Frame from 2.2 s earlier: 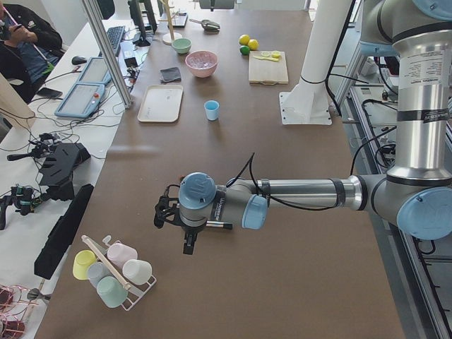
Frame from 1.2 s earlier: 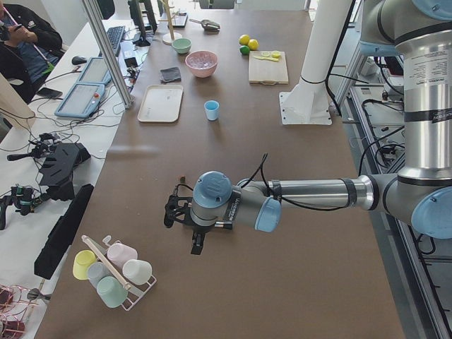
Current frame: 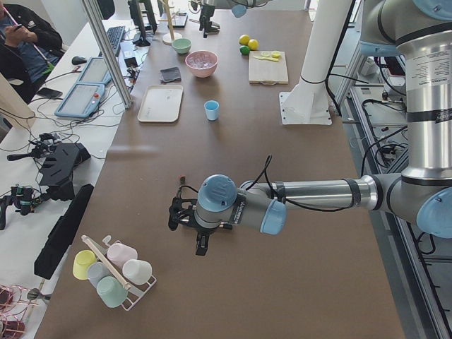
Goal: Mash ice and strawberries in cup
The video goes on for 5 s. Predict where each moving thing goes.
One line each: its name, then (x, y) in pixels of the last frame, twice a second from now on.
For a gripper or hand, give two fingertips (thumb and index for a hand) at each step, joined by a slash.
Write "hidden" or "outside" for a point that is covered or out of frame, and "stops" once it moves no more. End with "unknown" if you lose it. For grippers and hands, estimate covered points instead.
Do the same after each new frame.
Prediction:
robot's right gripper: (204, 38)/(200, 32) (203, 51)/(197, 44) (199, 54)/(195, 48) (198, 58)/(193, 52) (198, 61)/(192, 56) (197, 67)/(191, 62) (197, 68)/(192, 63) (197, 68)/(192, 64) (196, 68)/(193, 65) (196, 67)/(193, 65) (194, 61)/(192, 59)

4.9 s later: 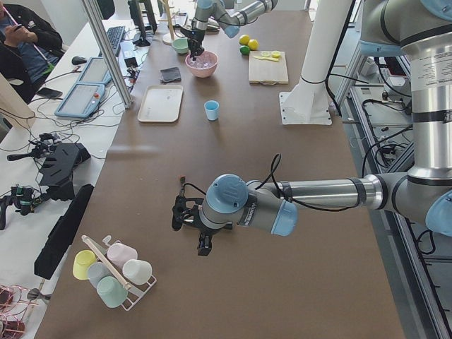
clear ice cube: (194, 59) (200, 72) (207, 85) (213, 98) hidden hidden hidden hidden hidden hidden hidden
robot's right gripper: (193, 61)/(191, 59) (198, 68)/(196, 66) (209, 85)/(207, 83) (214, 97)/(212, 94) (212, 99)/(211, 96) (212, 102)/(210, 97) (212, 99)/(208, 92) (205, 77)/(201, 71) (197, 62)/(194, 56) (193, 60)/(191, 54) (193, 61)/(190, 55)

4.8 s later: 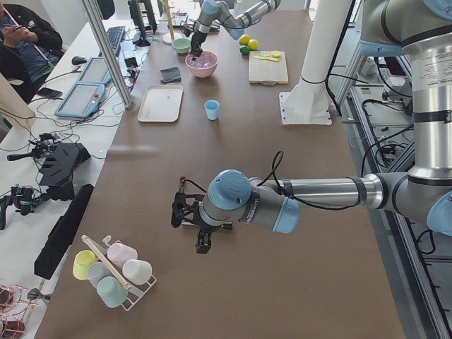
robot's right gripper: (193, 61)/(191, 55) (193, 62)/(190, 56) (196, 60)/(194, 54) (199, 62)/(199, 56) (197, 67)/(198, 62) (198, 67)/(198, 63) (198, 68)/(199, 64) (199, 68)/(199, 65) (199, 67)/(199, 65) (196, 61)/(196, 59) (197, 74)/(197, 72)

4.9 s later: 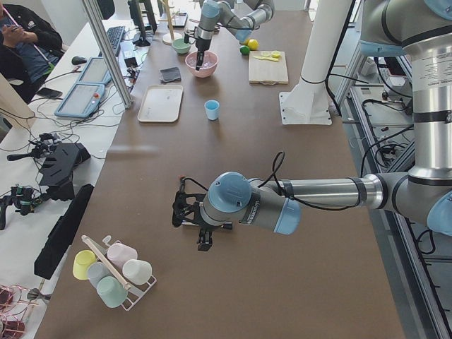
clear ice cube: (197, 70) (203, 89) (208, 97) (210, 102) hidden hidden hidden hidden hidden hidden hidden
robot's right gripper: (197, 71)/(197, 69) (203, 89)/(203, 87) (208, 99)/(208, 96) (210, 101)/(210, 99) (210, 98)/(209, 90) (204, 80)/(203, 71) (204, 67)/(202, 58) (202, 64)/(201, 56) (203, 64)/(200, 55) (204, 63)/(199, 55) (204, 65)/(201, 60)

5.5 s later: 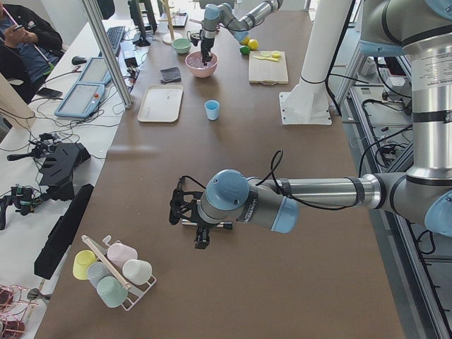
clear ice cube: (207, 66) (207, 66) (207, 66) (207, 66) (206, 65) (203, 69) (198, 75) (207, 93) hidden hidden hidden
hand on the right: (19, 27)/(14, 32) (19, 27)/(14, 32) (19, 27)/(14, 32) (19, 27)/(14, 32) (22, 28)/(17, 33) (25, 29)/(20, 35) stops
robot's left gripper: (197, 240)/(201, 212) (197, 239)/(200, 211) (198, 238)/(201, 210) (198, 238)/(202, 210) (199, 238)/(202, 210) (199, 238)/(202, 210) (199, 238)/(202, 210) (198, 238)/(202, 210) (199, 238)/(202, 210) (199, 238)/(202, 210) (196, 216)/(196, 191)
robot's right gripper: (205, 66)/(203, 63) (207, 67)/(205, 64) (206, 66)/(204, 62) (206, 67)/(204, 63) (206, 67)/(205, 65) (202, 63)/(201, 62) (198, 75)/(197, 73) (206, 96)/(205, 94) (213, 103)/(212, 100) (211, 97)/(208, 88) (203, 65)/(200, 58)

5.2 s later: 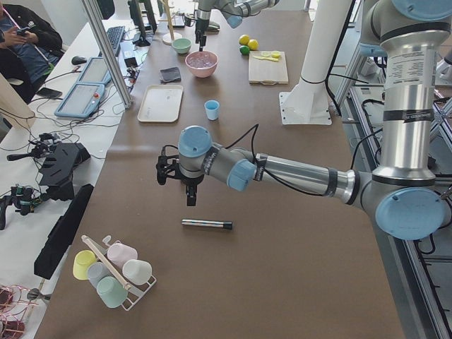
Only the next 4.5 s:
red strawberry: hidden (182, 179) (182, 179) (182, 179) (182, 179) (182, 179) (182, 179) (182, 176) (182, 158) (182, 139)
robot's left gripper: (190, 201)/(191, 178) (178, 171)/(180, 153) (166, 172)/(173, 157) (167, 174)/(175, 159) (170, 180)/(179, 166) (173, 188)/(181, 174) (178, 187)/(183, 175) (179, 182)/(182, 176) (176, 168)/(178, 163) (181, 142)/(182, 137)
robot's right gripper: (200, 51)/(197, 44) (196, 25)/(192, 19) (201, 13)/(197, 6) (206, 8)/(203, 2) (209, 7)/(206, 1) stops

